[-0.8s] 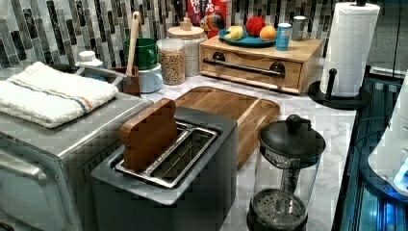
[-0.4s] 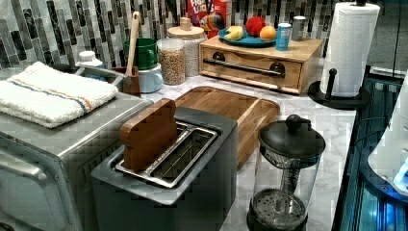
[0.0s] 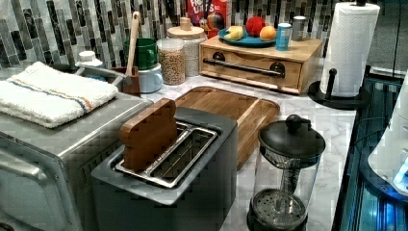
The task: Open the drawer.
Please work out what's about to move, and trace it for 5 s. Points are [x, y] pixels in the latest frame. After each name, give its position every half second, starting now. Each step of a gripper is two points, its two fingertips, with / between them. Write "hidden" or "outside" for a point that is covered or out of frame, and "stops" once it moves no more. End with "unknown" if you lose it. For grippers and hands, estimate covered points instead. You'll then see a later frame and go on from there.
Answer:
black robot gripper: outside outside [214, 48]/[231, 39] [214, 47]/[230, 38] [215, 46]/[229, 37] [218, 58]/[231, 48] [221, 69]/[233, 59] [223, 75]/[235, 64] [226, 81]/[238, 70] [228, 85]/[241, 74] [224, 85]/[240, 74]

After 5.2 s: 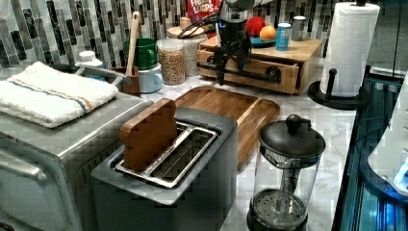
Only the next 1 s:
wooden drawer with black handle: [256, 63] [244, 73] [235, 80]
black robot gripper: [221, 85]/[240, 74] [206, 101]/[225, 89] [196, 109]/[216, 98]

